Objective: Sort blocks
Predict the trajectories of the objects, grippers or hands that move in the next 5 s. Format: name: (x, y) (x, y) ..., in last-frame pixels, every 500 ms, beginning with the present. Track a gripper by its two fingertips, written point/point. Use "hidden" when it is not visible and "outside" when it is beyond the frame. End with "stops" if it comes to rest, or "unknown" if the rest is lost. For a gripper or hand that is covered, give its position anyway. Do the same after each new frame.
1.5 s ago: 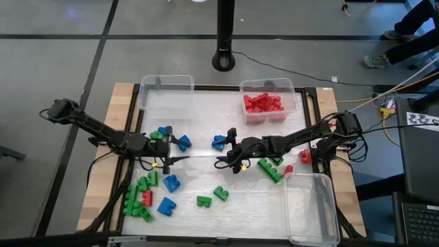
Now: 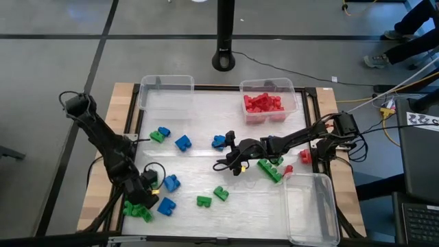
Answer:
red block: hidden hidden hidden hidden hidden (161, 180) hidden hidden hidden (177, 161) (183, 153)
robot's left gripper: (146, 198)/(152, 204) (147, 198)/(153, 204) (148, 197)/(154, 202) (148, 195)/(154, 201) (160, 181)/(164, 188) (159, 174)/(159, 183) (163, 172)/(160, 183) (164, 172)/(161, 181) (168, 171)/(166, 177) (184, 152)/(184, 158) (194, 141)/(195, 147)
robot's right gripper: (217, 161)/(214, 148) (217, 161)/(214, 148) (218, 161)/(215, 148) (218, 161)/(215, 148) (218, 161)/(215, 148) (219, 161)/(216, 149) (219, 161)/(216, 148) (219, 161)/(216, 148) (217, 160)/(213, 147) (214, 154)/(211, 141) (209, 152)/(207, 138)

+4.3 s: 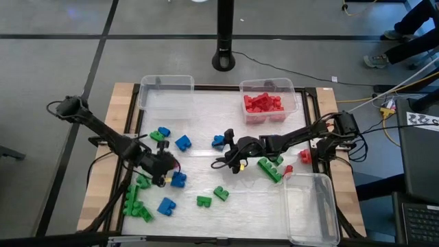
red block: (174, 164) (180, 156) (186, 149) (190, 145) (189, 146) (194, 138) (223, 113) hidden hidden hidden (259, 103)
robot's left gripper: (175, 161)/(174, 167) (193, 144)/(193, 150) (195, 141)/(195, 148) (195, 143)/(195, 150) (195, 144)/(195, 151) (191, 139)/(192, 151) (185, 136)/(186, 148) stops
robot's right gripper: (216, 158)/(213, 145) (211, 153)/(208, 140) (202, 150)/(202, 135) (187, 153)/(186, 141) (187, 150)/(186, 143) (188, 146)/(188, 139) (216, 116)/(217, 109) (254, 93)/(256, 86) (255, 96)/(259, 85) (247, 114)/(248, 99) (255, 158)/(253, 143)

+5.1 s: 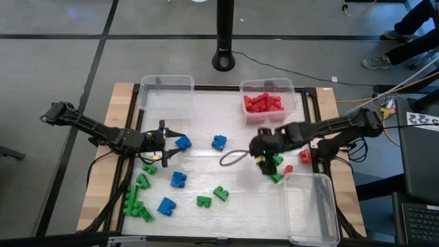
long green block: (270, 170) (270, 170) (270, 170) (270, 168) (267, 164) (263, 156) hidden (293, 182) (300, 197) (301, 205) (301, 211)
small green block: (276, 158) (276, 158) (276, 158) (276, 158) (276, 157) hidden (267, 150) stops
robot's right gripper: (257, 165)/(256, 150) (262, 176)/(264, 163) (266, 176)/(269, 163) (264, 174)/(265, 163) (261, 166)/(261, 159) (258, 161)/(257, 153) (261, 169)/(261, 161) (289, 191)/(291, 182) (306, 199)/(310, 187) (279, 173)/(281, 161) (246, 171)/(243, 159)

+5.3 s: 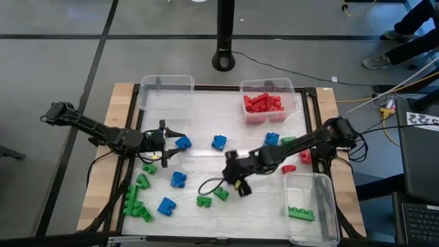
small green block: (221, 193) (221, 193) (221, 193) (228, 189) (243, 178) (260, 172) (290, 184) hidden hidden (296, 201) (296, 201)
robot's right gripper: (228, 187)/(224, 175) (223, 204)/(220, 189) (221, 201)/(222, 186) (221, 193)/(221, 184) (230, 183)/(230, 175) (263, 176)/(264, 167) (299, 189)/(301, 180) (296, 192)/(302, 178) (271, 170)/(274, 155) (265, 159)/(268, 145) (264, 156)/(267, 143)

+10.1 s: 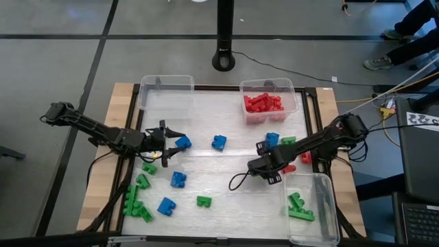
robot's right gripper: (266, 169)/(261, 156) (265, 164)/(263, 158) (262, 160)/(261, 157) (260, 157)/(260, 157) (267, 167)/(267, 167) (295, 192)/(295, 191) (304, 199)/(305, 195) (301, 197)/(303, 185) (283, 158)/(286, 146) (288, 149)/(290, 134) (287, 147)/(288, 134)

